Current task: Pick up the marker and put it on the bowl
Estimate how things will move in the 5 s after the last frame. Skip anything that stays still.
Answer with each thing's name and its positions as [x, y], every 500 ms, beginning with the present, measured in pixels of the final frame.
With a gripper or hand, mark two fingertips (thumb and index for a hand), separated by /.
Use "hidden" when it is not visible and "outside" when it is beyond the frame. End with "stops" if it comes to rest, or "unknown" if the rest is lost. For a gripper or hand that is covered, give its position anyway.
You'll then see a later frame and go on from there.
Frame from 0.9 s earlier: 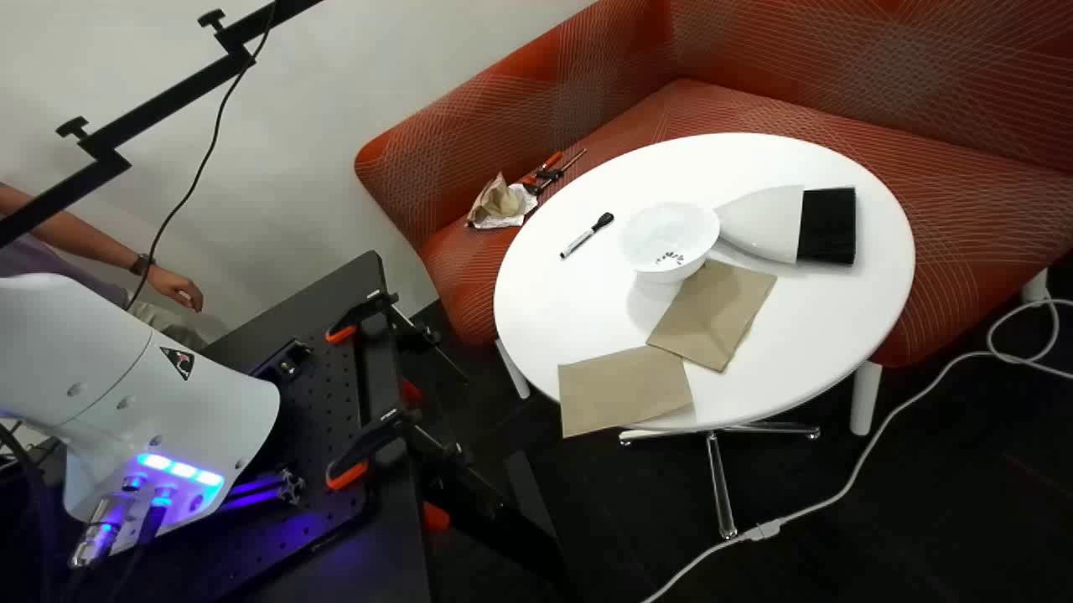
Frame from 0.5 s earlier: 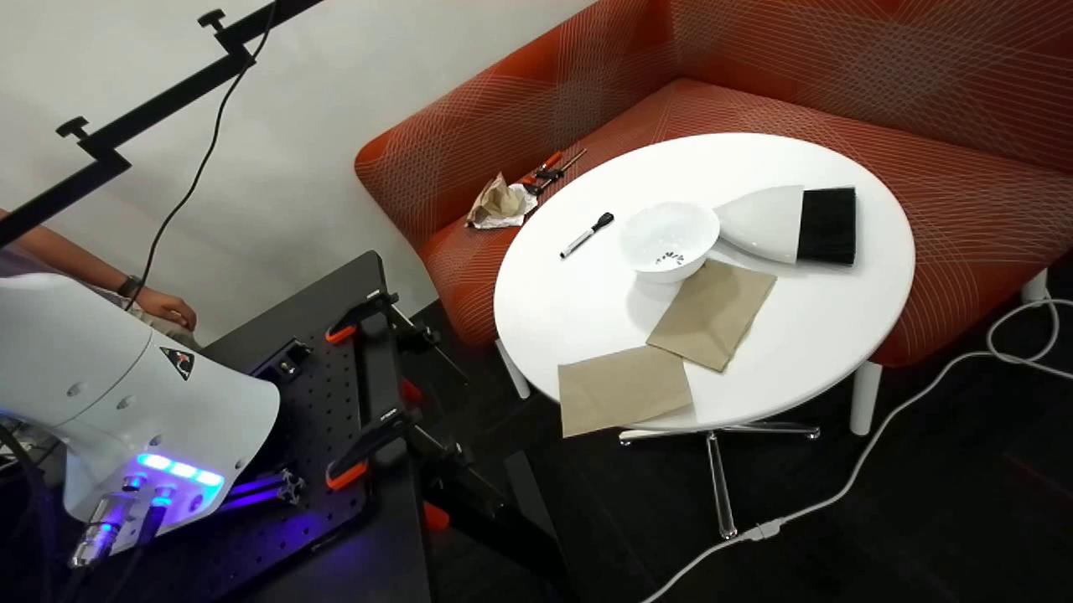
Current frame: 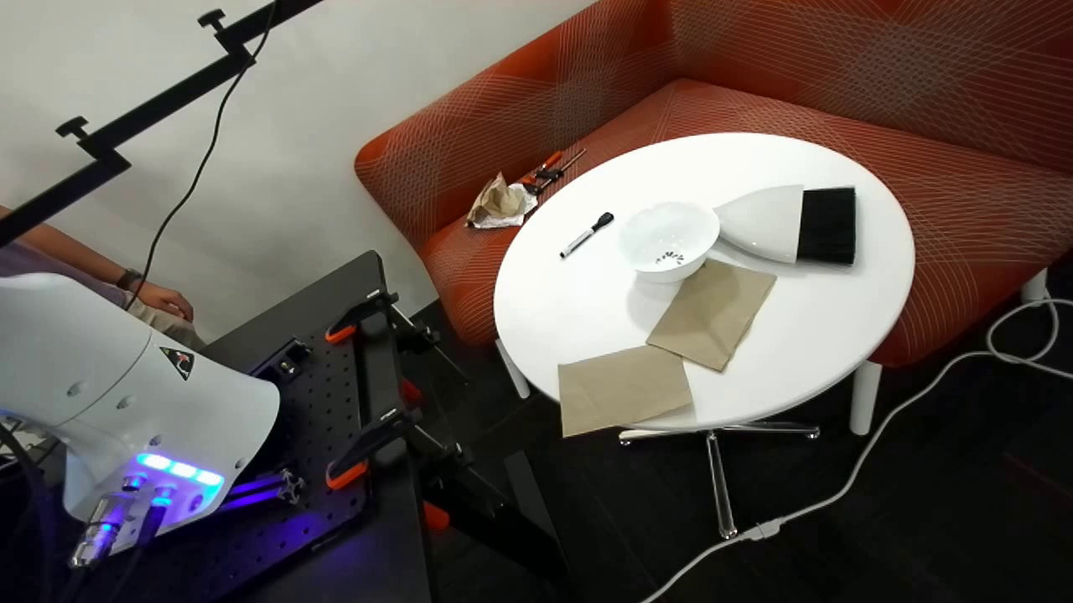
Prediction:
human hand: [179, 315]/[191, 322] [181, 305]/[193, 312] [183, 304]/[196, 309] [183, 306]/[196, 313] [182, 307]/[194, 314] [182, 303]/[195, 309] [186, 297]/[198, 304] stops
gripper: outside [558, 47]/[492, 45] [559, 110]/[508, 99] [559, 117]/[510, 105] [555, 133]/[508, 122] [561, 163]/[518, 152] [577, 188]/[536, 175] [593, 206]/[554, 193] [600, 224]/[563, 209] [606, 227]/[569, 212] [603, 232]/[575, 220]

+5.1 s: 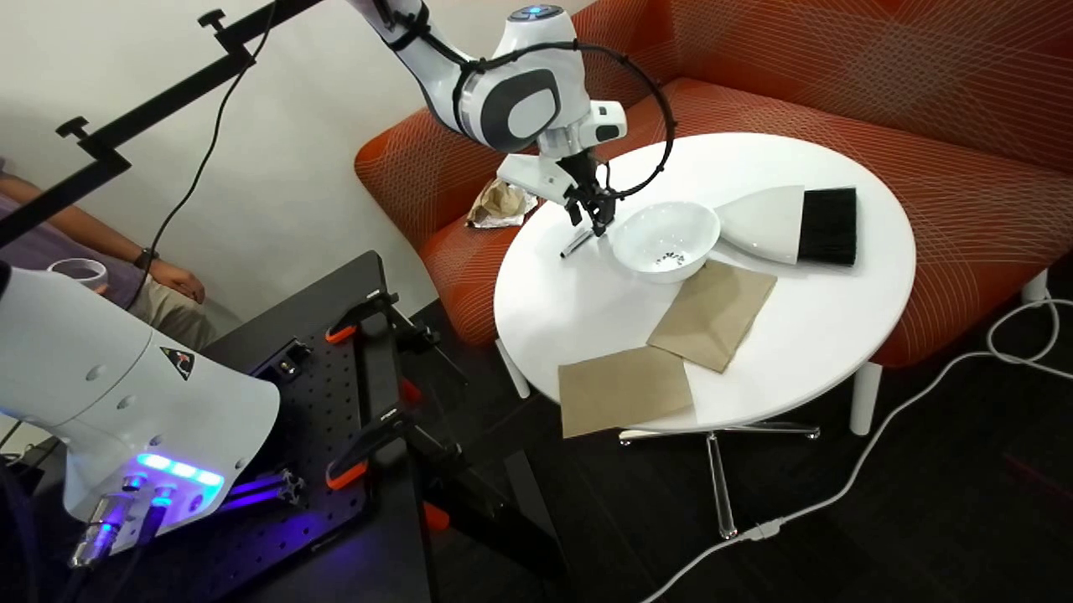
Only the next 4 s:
marker with black cap: [587, 235] [587, 236] [611, 205] [637, 171] [662, 144] [667, 176] [659, 208] [663, 219] [687, 236]
gripper: [601, 232]/[578, 222] [594, 230]/[590, 229] [603, 203]/[598, 201] [626, 146]/[621, 144] [672, 138]/[667, 136] [676, 170]/[671, 168] [669, 201]/[664, 199] [668, 208]/[662, 204] [681, 201]/[653, 188]

